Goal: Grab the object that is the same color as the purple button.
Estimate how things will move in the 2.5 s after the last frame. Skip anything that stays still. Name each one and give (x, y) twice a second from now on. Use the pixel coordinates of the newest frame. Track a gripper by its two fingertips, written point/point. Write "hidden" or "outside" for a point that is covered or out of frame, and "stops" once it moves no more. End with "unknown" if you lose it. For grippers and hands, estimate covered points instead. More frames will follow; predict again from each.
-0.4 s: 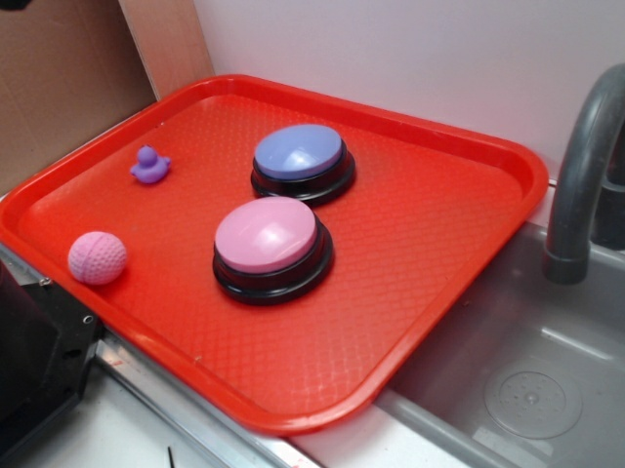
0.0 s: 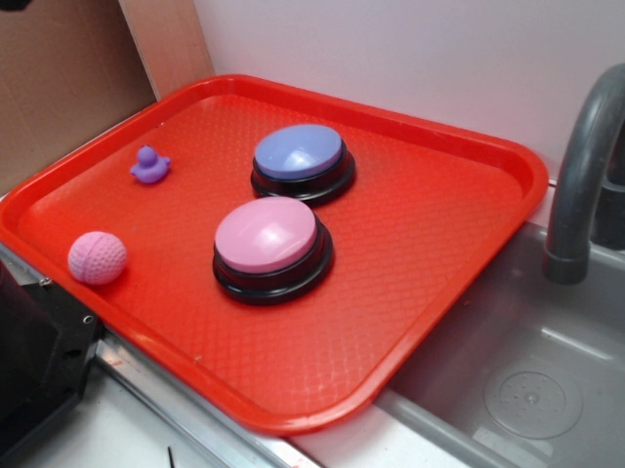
robot's right gripper: outside/(22, 6) outside (81, 75)/(155, 69) (100, 122)/(169, 113) (119, 160)/(184, 150) (132, 173)/(181, 167)

